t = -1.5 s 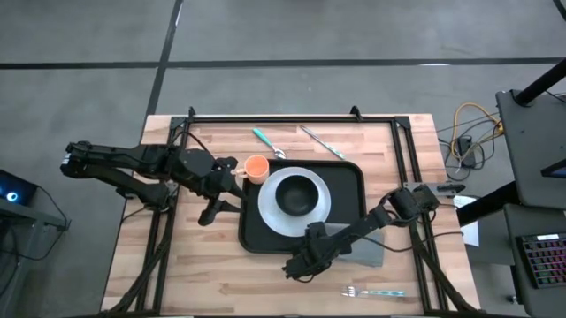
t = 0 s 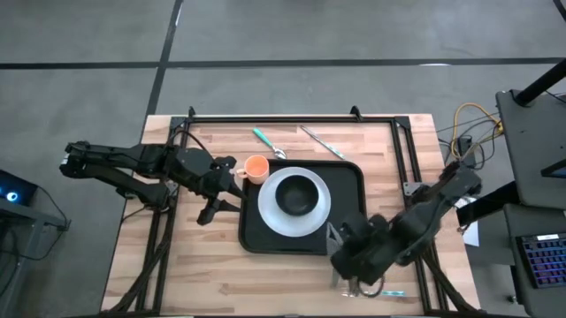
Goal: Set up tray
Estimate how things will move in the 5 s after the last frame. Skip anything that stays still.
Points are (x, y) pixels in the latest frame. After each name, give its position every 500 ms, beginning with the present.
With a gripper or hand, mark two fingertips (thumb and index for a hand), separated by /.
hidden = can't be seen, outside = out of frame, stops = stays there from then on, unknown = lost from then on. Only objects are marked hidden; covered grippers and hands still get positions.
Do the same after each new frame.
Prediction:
gray cloth napkin: (343, 254) (344, 245) (346, 237) (346, 227) (346, 215) (346, 209) stops
robot's right gripper: (344, 247)/(344, 247) (351, 231)/(351, 231) (353, 235)/(353, 235) (350, 211)/(350, 211) (347, 188)/(347, 188) (345, 170)/(346, 166) (348, 177)/(352, 175) (352, 192)/(358, 192) (352, 194)/(357, 195) (353, 198)/(358, 199) (351, 200)/(355, 200)

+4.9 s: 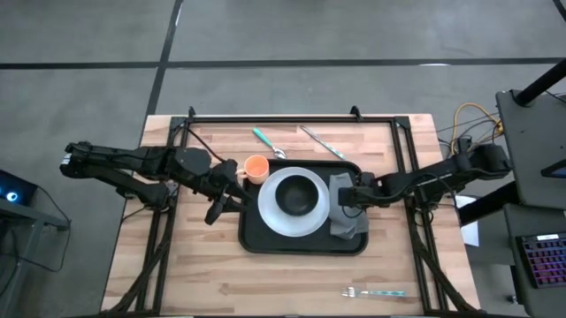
robot's right gripper: (350, 200)/(355, 200) (353, 199)/(353, 199) (352, 192)/(352, 192) (352, 182)/(352, 182) (354, 176)/(354, 176) (348, 175)/(352, 173) (343, 198)/(348, 196) (348, 211)/(352, 210) (340, 225)/(344, 223) (346, 224)/(349, 223) (345, 251)/(347, 248)

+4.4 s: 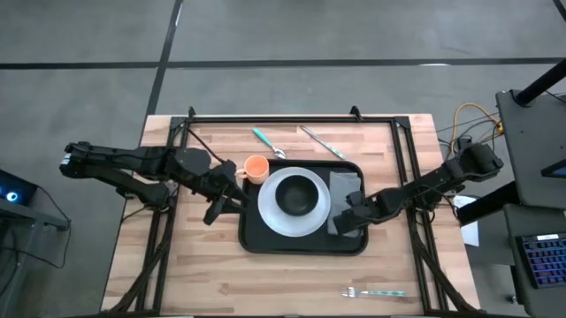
fork with patterned teal handle: (373, 292) (373, 292) (373, 292) (373, 292) (371, 289) (360, 265) (342, 216) (337, 206) stops
robot's left gripper: (250, 202)/(248, 211) (246, 202)/(244, 211) (245, 200)/(243, 209) (245, 194)/(245, 202) (245, 194)/(245, 203) (246, 182)/(247, 191) (245, 182)/(245, 191) (238, 184)/(238, 194) (236, 187)/(236, 196) stops
robot's right gripper: (347, 224)/(350, 223) (342, 235)/(345, 232) (371, 290)/(372, 281) (367, 299)/(367, 287) (365, 293)/(365, 289) (344, 256)/(344, 256) (334, 200)/(334, 200) (337, 201)/(337, 201) (336, 196)/(336, 196) (335, 200)/(338, 200) (333, 179)/(339, 178)

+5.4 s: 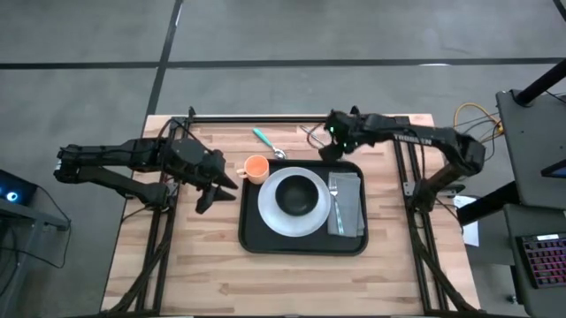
knife with patterned teal handle: (323, 142) (323, 142) (323, 143) (328, 138) (342, 132) (342, 182) (341, 202) stops
robot's left gripper: (237, 189)/(236, 198) (237, 190)/(236, 199) (237, 190)/(236, 199) (236, 191)/(235, 200) (236, 191)/(235, 200) (237, 190)/(235, 200) (234, 193)/(232, 202) (233, 193)/(231, 203) (234, 192)/(231, 202) (257, 161)/(255, 171) (268, 122)/(265, 130)
robot's right gripper: (333, 153)/(339, 149) (328, 146)/(334, 141) (325, 151)/(330, 146) (329, 149)/(329, 149) (344, 140)/(344, 140) (342, 188)/(343, 188) (342, 211)/(342, 211) (342, 213)/(343, 213) (341, 206)/(347, 205) (323, 187)/(330, 182) (316, 189)/(321, 181)

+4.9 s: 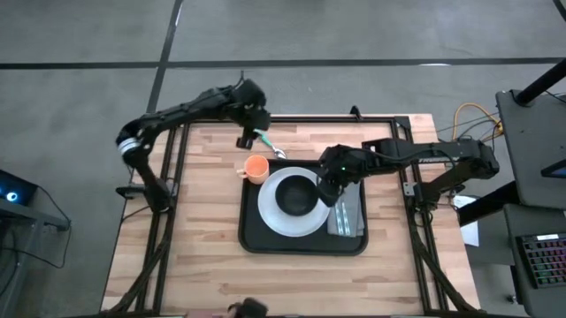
spoon with teal handle: (269, 143) (269, 143) (269, 143) (269, 143) (269, 144) (276, 128) (285, 109) (287, 93) (277, 116) (274, 133) (284, 133)
human hand: (228, 316)/(236, 308) (226, 295)/(237, 284) (226, 284)/(240, 271) (234, 288)/(248, 276) (235, 290)/(247, 278) outside outside outside outside outside outside
robot's left gripper: (264, 127)/(261, 136) (267, 115)/(264, 122) (251, 127)/(246, 132) (261, 128)/(256, 134) (261, 133)/(257, 138) (259, 134)/(258, 137) (273, 122)/(273, 125) (277, 106)/(277, 110) (271, 136)/(270, 139) (276, 143)/(276, 147) (277, 145)/(277, 149)
robot's right gripper: (316, 188)/(321, 179) (313, 201)/(317, 192) (308, 203)/(312, 193) (308, 203)/(310, 193) (308, 208)/(311, 197) (303, 212)/(304, 201) (308, 183)/(312, 171) (309, 146)/(316, 135) (279, 135)/(285, 124) (268, 138)/(273, 127) (272, 131)/(273, 130)

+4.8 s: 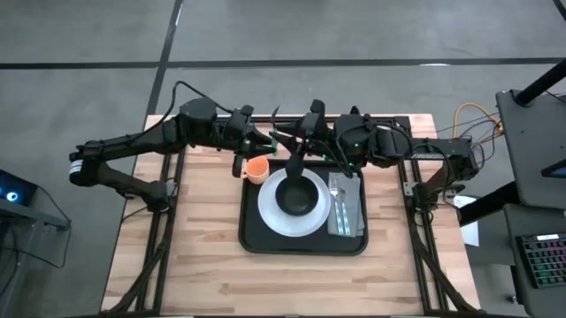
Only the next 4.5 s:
spoon with teal handle: (274, 132) (300, 136) (343, 186) (349, 211) (350, 208) (351, 202) stops
robot's left gripper: (277, 144)/(276, 148) (265, 132)/(263, 145) (225, 118)/(221, 143) (222, 120)/(218, 146) (222, 121)/(218, 146) (224, 121)/(219, 146) (226, 122)/(222, 146) (224, 133)/(220, 156) (240, 142)/(237, 162) (226, 131)/(228, 149)
robot's right gripper: (271, 133)/(274, 128) (298, 136)/(298, 135) (338, 185)/(339, 185) (349, 207)/(350, 207) (351, 206)/(352, 206) (350, 200)/(352, 200) (348, 200)/(350, 200) (336, 184)/(338, 184) (359, 174)/(361, 173) (369, 175)/(369, 173)

